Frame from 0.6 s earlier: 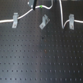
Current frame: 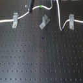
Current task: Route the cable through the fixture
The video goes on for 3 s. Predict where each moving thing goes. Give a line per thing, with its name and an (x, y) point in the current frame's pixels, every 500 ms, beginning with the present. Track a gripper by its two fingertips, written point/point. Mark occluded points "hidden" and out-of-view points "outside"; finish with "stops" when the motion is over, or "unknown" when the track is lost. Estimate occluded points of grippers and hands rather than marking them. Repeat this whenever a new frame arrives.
white cable: (47, 9) (47, 8) (46, 8) (45, 10) (44, 12) (44, 15) (43, 15)
robot gripper: outside outside (48, 6)/(50, 6) (45, 9)/(46, 8) (43, 12)/(44, 11) (43, 16)/(44, 15) (42, 16)/(43, 15)

